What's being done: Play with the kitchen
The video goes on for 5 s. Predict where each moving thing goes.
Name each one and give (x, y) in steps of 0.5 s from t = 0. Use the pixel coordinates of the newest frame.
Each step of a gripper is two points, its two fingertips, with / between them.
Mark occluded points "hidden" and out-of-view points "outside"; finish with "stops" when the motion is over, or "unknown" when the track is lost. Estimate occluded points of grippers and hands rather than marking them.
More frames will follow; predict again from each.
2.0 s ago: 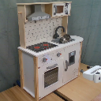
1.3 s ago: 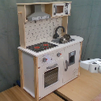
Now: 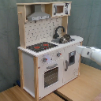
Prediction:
gripper: (79, 47)/(87, 48) (75, 41)/(84, 43) (72, 36)/(80, 39) (69, 33)/(77, 37) (68, 31)/(76, 35) (68, 28)/(76, 33) (67, 27)/(75, 32) (66, 28)/(74, 32) (67, 29)/(75, 32) (70, 30)/(78, 32) (73, 30)/(80, 31)

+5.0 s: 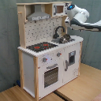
small steel pot: (65, 39) (65, 39) (65, 39) (65, 39) (65, 39) (65, 39) (65, 39) (65, 36) (62, 35) (58, 34) (53, 34)
gripper: (73, 30)/(80, 31) (71, 31)/(78, 32) (69, 32)/(76, 33) (68, 33)/(76, 33) (67, 35)/(74, 35) (67, 37)/(73, 37) (68, 39)/(74, 39) (70, 37)/(70, 37) (67, 33)/(67, 33) (62, 32)/(62, 32) (58, 33)/(58, 33)

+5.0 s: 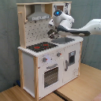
small steel pot: (53, 34) (48, 36) (43, 37) (39, 39) (36, 42) (35, 44) (37, 44) (38, 45) stops
gripper: (58, 33)/(58, 33) (53, 35)/(53, 35) (48, 37)/(48, 37) (45, 40)/(45, 40) (41, 43)/(41, 43) (40, 44)/(40, 44) (42, 44)/(42, 44) (41, 42)/(45, 45) (39, 38)/(46, 42) (39, 33)/(46, 39) (39, 33)/(47, 38)

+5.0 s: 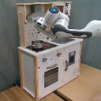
gripper: (39, 33)/(47, 38) (39, 33)/(48, 38) (39, 34)/(48, 38) (38, 36)/(48, 40) (36, 41)/(46, 44) (33, 47)/(43, 48) (31, 53)/(41, 53) (32, 58)/(41, 58) (35, 62)/(43, 60) (38, 63)/(46, 61) (42, 64)/(50, 62)

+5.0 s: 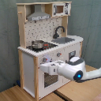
gripper: (42, 64)/(50, 62) (45, 64)/(53, 62) (49, 65)/(56, 62) (53, 65)/(60, 63) (57, 65)/(63, 62) (60, 64)/(66, 61) (61, 62)/(68, 60) (59, 60)/(66, 59) (57, 59)/(63, 59) (57, 58)/(62, 58) (58, 56)/(64, 57)

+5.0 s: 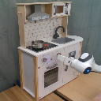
gripper: (58, 56)/(64, 57) (59, 53)/(64, 56) (60, 51)/(64, 55) (59, 51)/(63, 56) (59, 51)/(62, 57) (57, 52)/(59, 58) (58, 52)/(60, 58) (59, 55)/(59, 55) stops

